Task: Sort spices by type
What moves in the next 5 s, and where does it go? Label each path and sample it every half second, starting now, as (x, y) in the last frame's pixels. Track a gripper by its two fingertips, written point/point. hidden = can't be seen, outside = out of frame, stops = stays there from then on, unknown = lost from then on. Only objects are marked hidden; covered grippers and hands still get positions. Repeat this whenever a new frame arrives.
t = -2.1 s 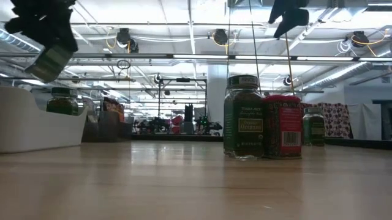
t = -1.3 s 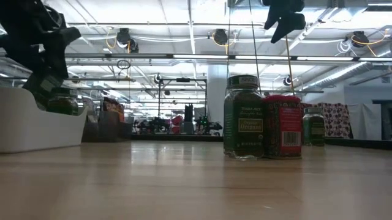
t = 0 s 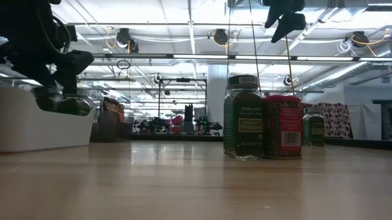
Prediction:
green-labelled glass spice jar: (314, 127) (314, 127) (314, 127) (314, 127) (314, 127) (314, 127) (314, 127) hidden (279, 112) (249, 114) (219, 116)
robot's left gripper: (55, 91)/(74, 95) (67, 73)/(86, 75) (108, 38)/(121, 27) (147, 37)/(156, 24) (164, 40)/(174, 26) (170, 51)/(180, 37) (171, 51)/(178, 37) (171, 51)/(178, 37) (171, 50)/(178, 36) (171, 50)/(178, 36) (155, 42)/(160, 29)
robot's right gripper: (266, 29)/(273, 42) (266, 29)/(273, 42) (288, 57)/(298, 62) (292, 83)/(305, 82) (304, 108)/(317, 106) (302, 118)/(316, 116) (302, 118)/(316, 117) (293, 116)/(304, 117) (271, 108)/(283, 112) (230, 89)/(241, 95) (214, 102)/(225, 106)

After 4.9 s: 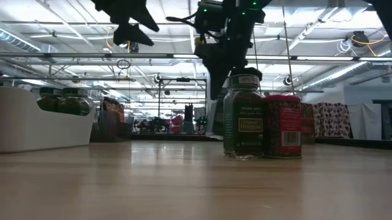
green-labelled glass spice jar: (220, 115) (217, 121) (218, 122) (218, 122) (218, 122) (218, 122) (218, 122) (218, 122) (218, 122) (216, 115) (208, 79)
robot's left gripper: (154, 46)/(159, 32) (155, 42)/(160, 28) (155, 42)/(160, 29) (155, 42)/(160, 29) (167, 49)/(172, 37) (211, 78)/(215, 69) (220, 89)/(230, 81) (222, 108)/(233, 103) (222, 107)/(233, 103) (223, 108)/(229, 106) (220, 71)/(227, 62)
robot's right gripper: (215, 100)/(226, 104) (211, 107)/(223, 110) (205, 104)/(219, 110) (203, 86)/(216, 93) (235, 66)/(246, 69) (258, 38)/(268, 43) (263, 36)/(271, 41) (264, 40)/(273, 44) stops

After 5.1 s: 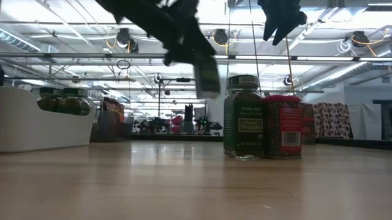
green-labelled glass spice jar: (206, 72) (134, 58) (67, 48) (51, 49) (35, 50) (36, 67) (41, 87) (38, 99) (35, 100) (35, 95) (42, 95)
robot's left gripper: (210, 64)/(217, 55) (133, 44)/(137, 33) (83, 45)/(90, 34) (61, 55)/(60, 46) (63, 42)/(46, 29) (60, 55)/(44, 46) (62, 73)/(42, 69) (70, 83)/(54, 81) (57, 91)/(53, 82) (53, 89)/(60, 80) (50, 86)/(64, 78)
robot's right gripper: (266, 41)/(274, 45) (257, 38)/(266, 42) (252, 35)/(261, 40) (252, 35)/(262, 41) (252, 35)/(262, 41) (255, 36)/(266, 42) (255, 36)/(266, 42) (255, 36)/(265, 42) (256, 36)/(266, 42) stops

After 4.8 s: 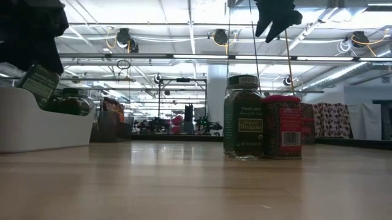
green-labelled glass spice jar: (36, 89) (50, 102) (54, 108) (56, 112) stops
robot's left gripper: (51, 84)/(61, 75) (52, 94)/(69, 88) (56, 98)/(73, 94) (57, 103)/(77, 98) (44, 108)/(68, 104) (38, 101)/(71, 91) (95, 41)/(112, 15) (195, 33)/outside (238, 49)/(249, 18) (240, 60)/(253, 35) (254, 84)/(269, 63)
robot's right gripper: (257, 37)/(267, 43) (258, 38)/(267, 43) (259, 38)/(268, 43) (259, 38)/(268, 43) (259, 38)/(268, 43) (259, 38)/(268, 43) (257, 37)/(266, 42) (264, 38)/(273, 43) (275, 37)/(280, 41) (273, 35)/(277, 40) (271, 35)/(274, 39)

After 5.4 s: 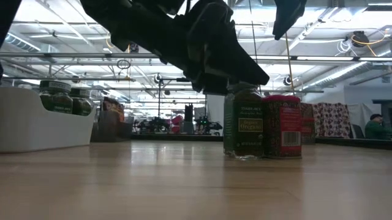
green-labelled glass spice jar: (244, 118) (233, 93) (202, 71) (92, 59) (25, 61) (24, 77) (25, 91) (26, 111) (25, 113) stops
robot's left gripper: (251, 96)/(268, 81) (253, 94)/(263, 86) (215, 44)/(223, 29) (81, 44)/(93, 32) (49, 57)/(63, 53) (45, 68)/(60, 67) (44, 72)/(60, 74) (45, 86)/(62, 88) (42, 87)/(63, 89) (40, 75)/(62, 78) (66, 39)/(83, 26)
robot's right gripper: (275, 36)/(277, 40) (273, 36)/(276, 40) (273, 35)/(275, 40) (263, 32)/(266, 36) (261, 35)/(266, 40) (261, 36)/(267, 41) (259, 35)/(265, 40) (259, 35)/(265, 40) (259, 35)/(265, 40) (258, 35)/(264, 39) (254, 32)/(260, 38)

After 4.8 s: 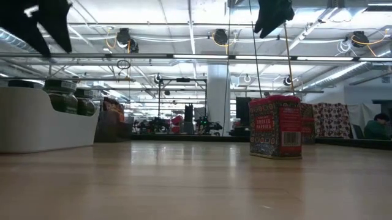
red smoked paprika tin: (276, 127) (276, 127) (276, 127) (276, 127) (276, 127) (276, 127) (275, 127) (272, 127) (260, 119) (227, 94) (120, 12)
robot's left gripper: (48, 58)/(69, 56) (118, 9)/outside (196, 26)/(186, 7) (274, 46)/(260, 37) (295, 81)/(280, 78) (282, 94)/(262, 95) (282, 103)/(258, 106) (282, 121)/(258, 127) (282, 117)/(263, 122) (251, 93)/(235, 89) (147, 21)/outside
robot's right gripper: (256, 34)/(261, 38) (250, 22)/(255, 32) (282, 4)/(292, 20) outside outside outside outside outside outside outside outside

